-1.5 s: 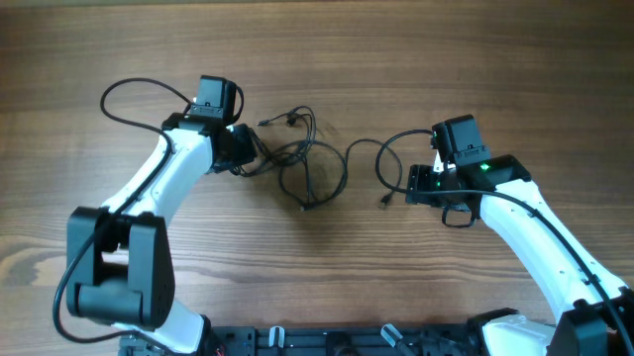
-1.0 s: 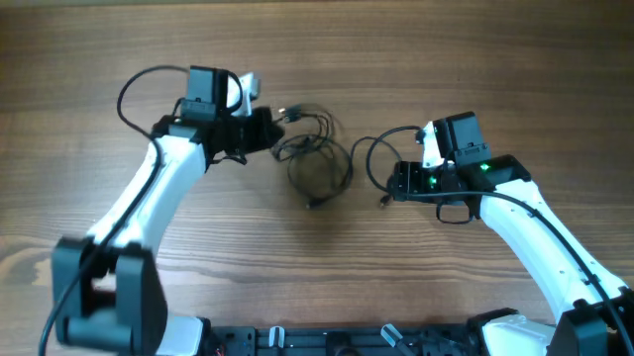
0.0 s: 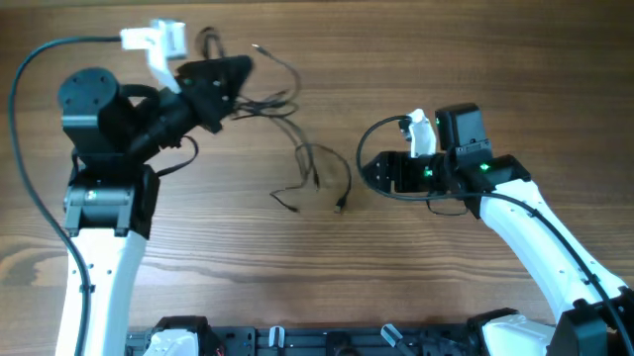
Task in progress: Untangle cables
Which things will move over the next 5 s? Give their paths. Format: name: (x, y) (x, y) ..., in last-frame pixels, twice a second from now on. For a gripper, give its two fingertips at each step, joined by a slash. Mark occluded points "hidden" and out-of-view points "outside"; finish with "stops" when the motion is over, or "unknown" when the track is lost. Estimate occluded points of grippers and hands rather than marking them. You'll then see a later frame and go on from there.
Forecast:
black USB cable: (295, 138) (307, 161) (318, 184) (327, 203) stops
black cable: (275, 124) (283, 146) (291, 168) (297, 186) (297, 186) (297, 186) (297, 186) (296, 186) (293, 187) (294, 192) (295, 196)
thin black cable: (256, 99) (264, 129) (273, 160) (279, 184) (279, 184) (279, 184) (279, 184) (279, 184) (280, 185) (282, 192) (283, 198)
robot's left gripper: (248, 61)/(248, 61) (255, 106)/(255, 106) (324, 157)/(348, 155) (289, 168)/(310, 162) (270, 169)/(290, 163) (256, 187)/(279, 180) (254, 187)/(277, 179) (254, 187)/(277, 179) (257, 188)/(281, 180) (288, 195)/(313, 190) (286, 198)/(309, 195)
robot's right gripper: (365, 172)/(393, 172) (388, 180)/(421, 184) (396, 186)/(436, 191) (366, 173)/(401, 170) (346, 178)/(380, 167) (342, 170)/(371, 160) (330, 168)/(347, 161) (331, 163)/(334, 162) (336, 172)/(337, 172) (318, 186)/(318, 186) (320, 180)/(327, 178)

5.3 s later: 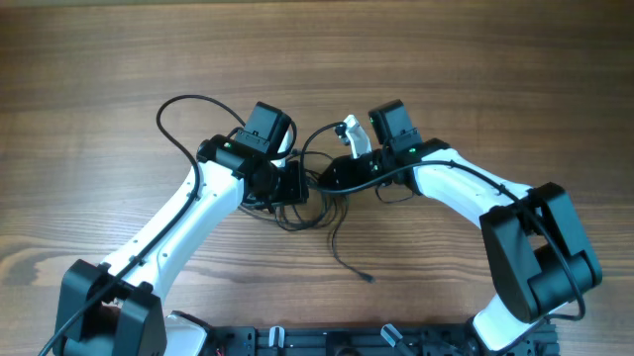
black USB cable: (323, 206) (323, 206) (323, 206) (323, 206) (323, 209) (332, 202) (335, 200) (335, 200) (335, 200) (335, 200) (332, 193)
black cable: (295, 196) (295, 196) (295, 196) (295, 196) (297, 197) (305, 188) (306, 186) (305, 186) (305, 186) (305, 186) (291, 182)
thin black cable: (283, 198) (283, 198) (283, 198) (283, 198) (285, 198) (290, 187) (289, 184) (287, 184) (287, 184) (289, 184) (274, 186)
robot's left gripper: (285, 197)/(307, 194) (285, 197)/(307, 194) (285, 197)/(307, 194) (285, 197)/(307, 194) (284, 197)/(308, 194) (293, 191)/(314, 188) (313, 171)/(330, 167) (316, 164)/(334, 157) (312, 178)/(332, 169) (322, 175)/(343, 169) (305, 185)/(305, 185)
robot's right gripper: (320, 181)/(328, 179) (325, 182)/(334, 181) (326, 182)/(335, 181) (327, 184)/(334, 183) (331, 188)/(332, 188) (332, 149)/(332, 149) (337, 153)/(338, 153) (337, 153)/(338, 153) (337, 153)/(338, 153) (337, 153)/(338, 153) (350, 155)/(350, 155)

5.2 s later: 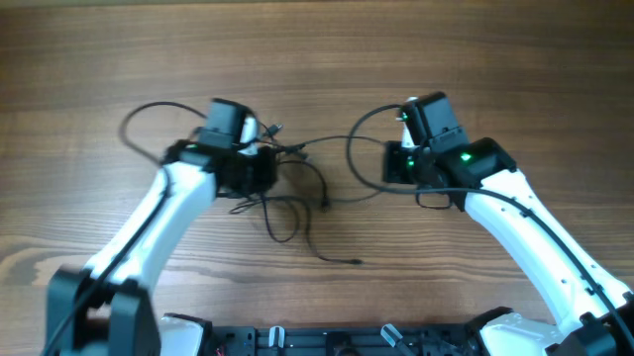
black USB cable: (331, 188) (396, 168) (433, 162) (473, 142) (540, 142) (543, 168) (540, 174) stops
black cable: (281, 180) (275, 204) (262, 201) stops
thin black cable: (263, 188) (223, 194) (206, 189) (221, 193) (218, 203) stops
robot's left gripper: (275, 178)/(275, 177) (189, 169)/(189, 169) (182, 168)/(182, 167) (227, 170)/(229, 169) (233, 171)/(235, 170) (233, 171)/(235, 170) (233, 171)/(235, 171) (232, 172)/(233, 172) (230, 173)/(232, 172) (223, 173)/(225, 172) (223, 173)/(225, 172)
robot's right gripper: (396, 162)/(396, 162) (508, 160)/(508, 161) (542, 158)/(542, 158) (579, 118)/(579, 119) outside (629, 162)/(630, 162) (586, 128)/(608, 168) (507, 108)/(544, 134) (466, 131)/(510, 138) (467, 142)/(504, 147) (467, 142)/(503, 148)

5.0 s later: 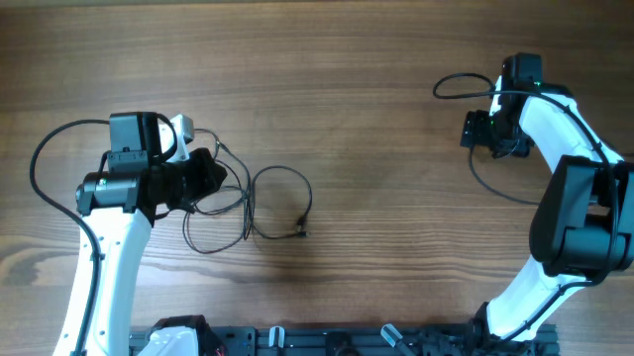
black USB cable: (540, 174) (540, 174) (543, 174) (556, 170) (586, 171) (604, 179) (604, 170) (604, 161) stops
robot's left gripper: (223, 173)/(225, 172) (223, 173)/(225, 172) (223, 173)/(225, 172) (223, 174)/(225, 173) (223, 175)/(225, 174) (223, 176)/(225, 175) (223, 178)/(226, 177) (221, 179)/(226, 176) (209, 189)/(226, 181) (212, 166)/(229, 159) (220, 141)/(220, 141)
robot's right gripper: (467, 142)/(503, 148) (468, 151)/(494, 156) (475, 151)/(477, 152) (483, 148)/(484, 149) (615, 97)/(615, 98) outside (597, 126)/(621, 154) (517, 111)/(546, 130) (397, 126)/(429, 126) (341, 151)/(375, 146) (273, 183)/(309, 175)

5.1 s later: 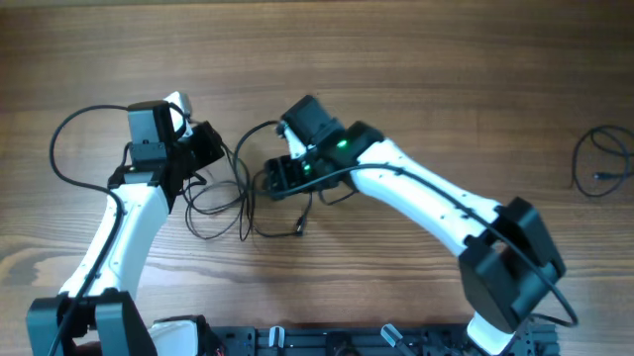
black cable: (263, 201) (263, 201) (263, 201) (312, 169) (465, 114) (531, 110) (567, 120) (591, 132) (596, 146) (600, 156) (600, 156)
thin black cable: (217, 198) (214, 195) (208, 194) (256, 180) (317, 168) (322, 175) (313, 187) (310, 197) (317, 203) (320, 204) (336, 197)
robot's left gripper: (218, 137)/(218, 137) (188, 138)/(188, 138) (178, 145)/(179, 145) (192, 152)/(192, 152) (230, 153)/(230, 153) (230, 166)/(230, 166) (230, 172)/(230, 172) (239, 169)/(239, 169) (259, 168)/(260, 168) (267, 165)/(267, 165) (356, 154)/(374, 161)
robot's right gripper: (263, 189)/(298, 181) (232, 205)/(268, 203) (243, 213)/(251, 213) (351, 163)/(352, 163) (533, 56)/(533, 56) (596, 50)/(597, 50) outside outside (610, 86)/outside (599, 91)/(628, 128) (504, 80)/(541, 102)

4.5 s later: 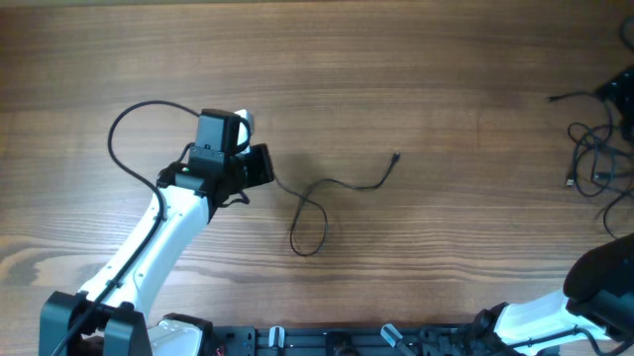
thin black cable: (320, 204) (336, 197) (352, 190) (365, 185) (369, 185) (373, 186) (381, 158) (466, 91) (592, 94) (587, 118) (581, 142)
robot's left gripper: (267, 165)/(267, 165) (356, 154)/(374, 161) (260, 169)/(298, 161) (211, 184)/(250, 163) stops
robot's right gripper: (599, 91)/(628, 128) (504, 80)/(541, 102) (437, 121)/(478, 132) (371, 172)/(406, 169) (375, 183)/(393, 180) (385, 184)/(386, 184) (395, 154)/(396, 154) (484, 87)/(485, 87) (620, 81)/(632, 95) (584, 83)/(615, 121) (581, 121)/(612, 165)

